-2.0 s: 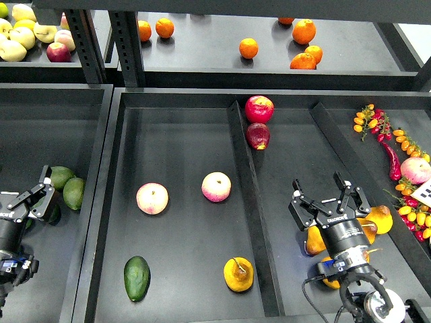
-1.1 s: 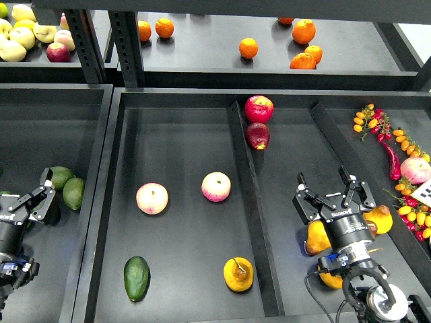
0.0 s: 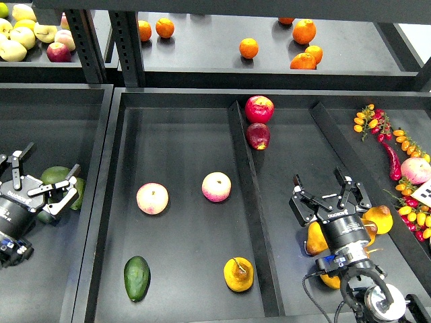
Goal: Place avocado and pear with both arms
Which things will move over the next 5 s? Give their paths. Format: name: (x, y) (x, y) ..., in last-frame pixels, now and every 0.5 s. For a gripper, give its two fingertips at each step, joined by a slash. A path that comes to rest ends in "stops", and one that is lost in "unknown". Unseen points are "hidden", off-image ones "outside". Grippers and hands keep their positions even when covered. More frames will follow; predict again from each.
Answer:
robot's left gripper: (47, 145)/(85, 168) (111, 147)/(128, 187) (121, 186)/(115, 226) (134, 202)/(108, 230) (142, 253)/(108, 269) (156, 273)/(121, 284) (154, 274)/(118, 281) (144, 273)/(108, 279) (148, 276)/(112, 281) (145, 278)/(110, 282) (149, 278)/(117, 282)
robot's right gripper: (334, 176)/(298, 182) (334, 173)/(298, 177) (330, 176)/(295, 181) (327, 184)/(293, 188) (327, 187)/(293, 191) (327, 186)/(293, 190) (327, 185)/(293, 188) (327, 183)/(293, 186) (328, 179)/(294, 182) stops

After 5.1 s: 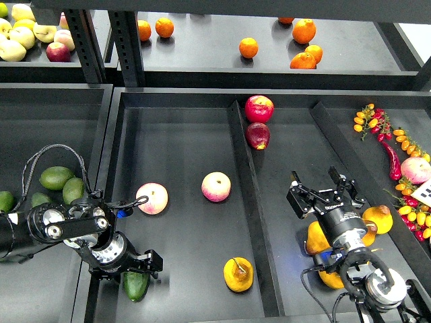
green avocado: (136, 280) (146, 276) (158, 270) (138, 237) (39, 209) (33, 227) (50, 237) (50, 241) stops
robot's left gripper: (148, 280)/(120, 283) (151, 283)/(139, 285) (159, 264)/(149, 266) (118, 212)/(108, 217) (39, 205)/(28, 212) (36, 236)/(24, 244) (56, 239)/(41, 249) (61, 233)/(31, 251) (67, 199)/(37, 221) (101, 133)/(90, 166) (118, 145)/(130, 180)
robot's right gripper: (329, 177)/(294, 180) (329, 177)/(294, 179) (327, 177)/(293, 180) (326, 164)/(292, 167) (326, 161)/(292, 164) (328, 157)/(293, 160) (328, 156)/(294, 159) (328, 155)/(293, 158) (328, 157)/(293, 160) (325, 163)/(291, 166) (319, 170)/(285, 174)

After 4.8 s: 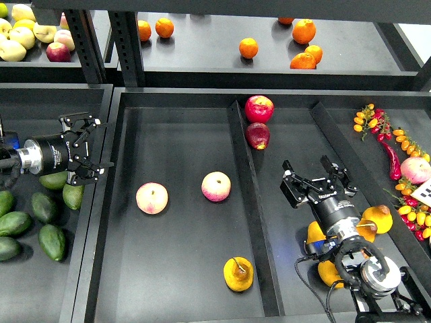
robot's left gripper: (111, 134)/(113, 171) (126, 131)/(149, 163) (97, 129)/(131, 157) (87, 154)/(122, 181) (87, 165)/(122, 191) (90, 164)/(125, 191) (91, 165)/(126, 192) (91, 164)/(126, 191) (90, 168)/(125, 196) stops
robot's right gripper: (320, 166)/(286, 169) (306, 173)/(272, 179) (289, 174)/(257, 183) (290, 161)/(259, 179) (290, 173)/(265, 202) (281, 210)/(269, 248) (273, 238)/(266, 277) (260, 259)/(256, 299) (250, 266)/(246, 305) (245, 266)/(241, 302) (248, 265)/(243, 295)

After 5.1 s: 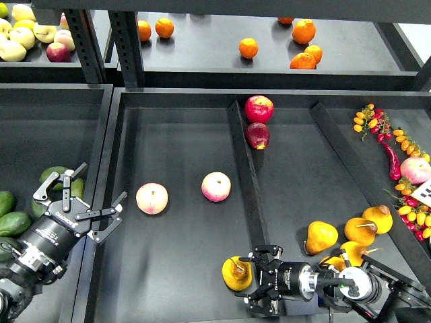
yellow pear: (237, 273) (237, 271) (235, 259) (232, 239) (254, 215) (296, 239) (306, 252) (300, 262) (296, 266) stops
robot's right gripper: (246, 264)/(242, 289) (247, 262)/(244, 274) (245, 264)/(244, 271) (240, 243)/(238, 249) (272, 206)/(269, 212) (310, 236)/(306, 243) (318, 252)/(314, 259) (312, 260)/(307, 268) (312, 259)/(303, 274) (316, 250)/(301, 274) (320, 204)/(300, 227)

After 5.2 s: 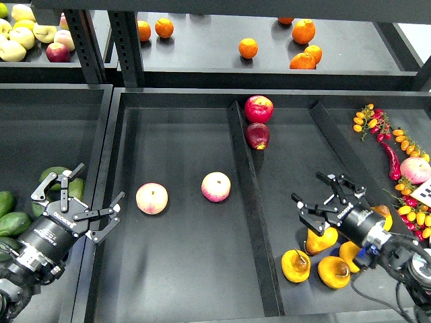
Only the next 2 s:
robot's left gripper: (92, 169)/(127, 197) (93, 171)/(128, 199) (72, 177)/(110, 196) (74, 184)/(111, 200) (77, 167)/(115, 183)
robot's right gripper: (318, 174)/(295, 190) (292, 163)/(262, 175) (321, 164)/(287, 172) (329, 185)/(294, 192) (316, 166)/(282, 173)

